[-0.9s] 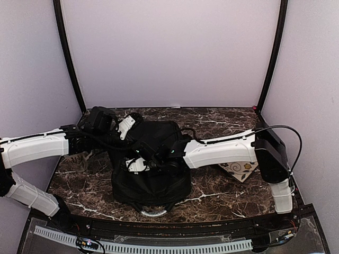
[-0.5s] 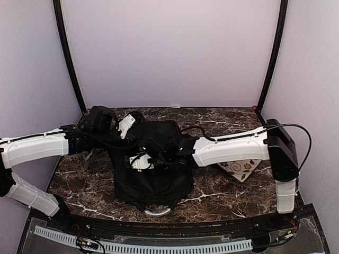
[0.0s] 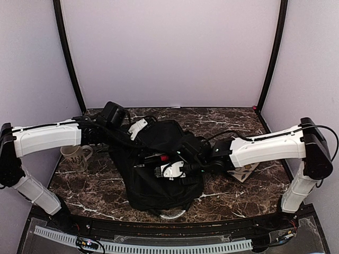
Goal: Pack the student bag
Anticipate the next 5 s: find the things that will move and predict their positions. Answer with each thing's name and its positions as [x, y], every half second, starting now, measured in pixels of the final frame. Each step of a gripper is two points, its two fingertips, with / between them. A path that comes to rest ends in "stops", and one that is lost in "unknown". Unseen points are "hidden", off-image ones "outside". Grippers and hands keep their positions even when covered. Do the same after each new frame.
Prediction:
left gripper: [146, 146]/[144, 149] [129, 153]/[127, 158] [122, 159]/[121, 165] [122, 165]/[121, 169] [122, 168]/[122, 172] [121, 170]/[121, 174] [118, 171]/[118, 175] [121, 172]/[121, 176] [123, 173]/[123, 177] [125, 174]/[125, 178] [126, 174]/[126, 178]
right gripper: [155, 175]/[155, 169] [156, 171]/[156, 166] [153, 175]/[152, 170] [148, 184]/[147, 178] [143, 184]/[141, 179] [137, 180]/[135, 176] [136, 179]/[134, 175] [135, 177]/[132, 174] [133, 173]/[131, 171] [136, 173]/[134, 171] [138, 173]/[136, 171]

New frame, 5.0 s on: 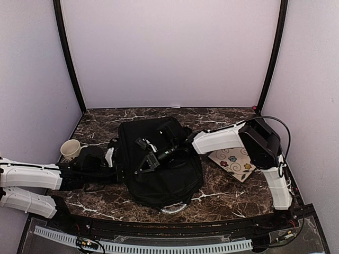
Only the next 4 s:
left gripper: [126, 174]/[126, 178] [124, 173]/[124, 177] [123, 173]/[123, 177] [123, 174]/[123, 177] [125, 174]/[125, 178] [123, 158]/[122, 163] [120, 142]/[119, 147] [117, 125]/[116, 131] [117, 123]/[116, 130]
right gripper: [138, 173]/[137, 171] [153, 165]/[151, 164] [174, 159]/[172, 157] [190, 153]/[188, 150] [193, 146]/[191, 144] [212, 135]/[210, 131] [232, 123]/[230, 118] [252, 111]/[250, 105] [252, 112]/[251, 105]

